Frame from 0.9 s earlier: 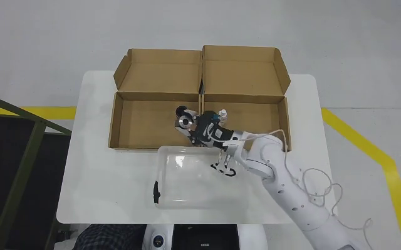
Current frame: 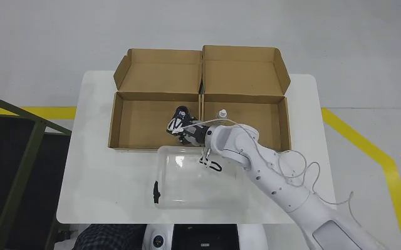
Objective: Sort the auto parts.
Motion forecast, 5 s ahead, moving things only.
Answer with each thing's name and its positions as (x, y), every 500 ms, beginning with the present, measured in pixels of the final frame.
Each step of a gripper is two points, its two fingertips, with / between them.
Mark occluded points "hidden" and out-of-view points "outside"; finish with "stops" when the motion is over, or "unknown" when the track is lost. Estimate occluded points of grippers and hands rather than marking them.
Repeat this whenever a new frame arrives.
robot's right gripper: (171, 130)/(176, 121) (172, 133)/(177, 124) (172, 133)/(177, 124) (172, 134)/(177, 125) (170, 136)/(176, 124) (161, 134)/(169, 118) (182, 127)/(203, 94) (219, 128)/(250, 97) (255, 137)/(294, 112) (270, 148)/(310, 128) (270, 151)/(309, 132)

